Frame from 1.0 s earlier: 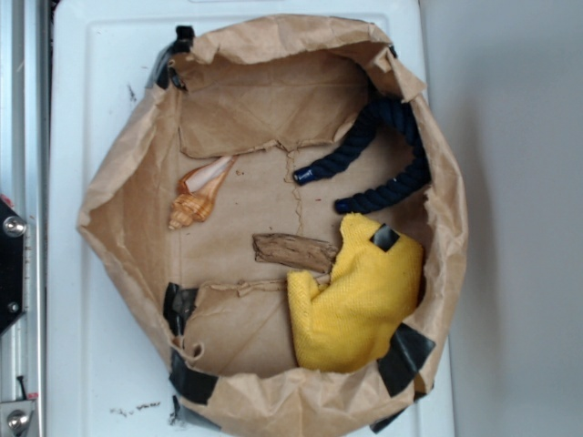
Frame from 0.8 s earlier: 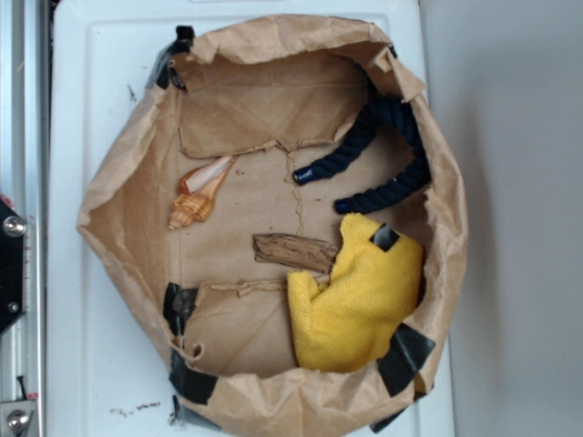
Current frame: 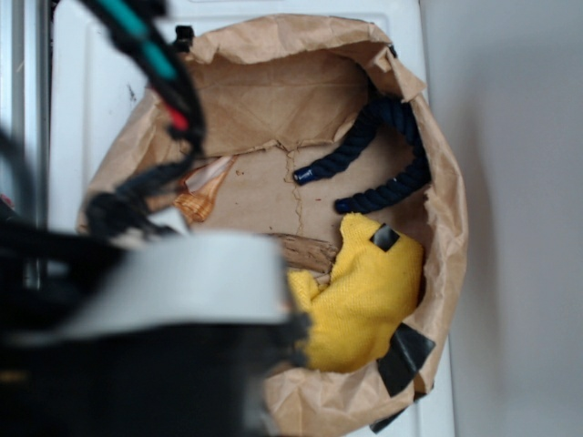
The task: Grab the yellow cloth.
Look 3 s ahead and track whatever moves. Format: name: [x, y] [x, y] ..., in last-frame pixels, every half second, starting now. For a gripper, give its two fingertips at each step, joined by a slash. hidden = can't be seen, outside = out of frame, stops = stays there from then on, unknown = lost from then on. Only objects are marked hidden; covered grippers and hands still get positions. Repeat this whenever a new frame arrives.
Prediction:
robot gripper: [173, 250]/[260, 351] [228, 231]/[301, 324] [241, 231]/[310, 317] [253, 251]/[314, 328] [281, 283]/[333, 350] [314, 292]/[346, 334] [334, 278]/[349, 296]

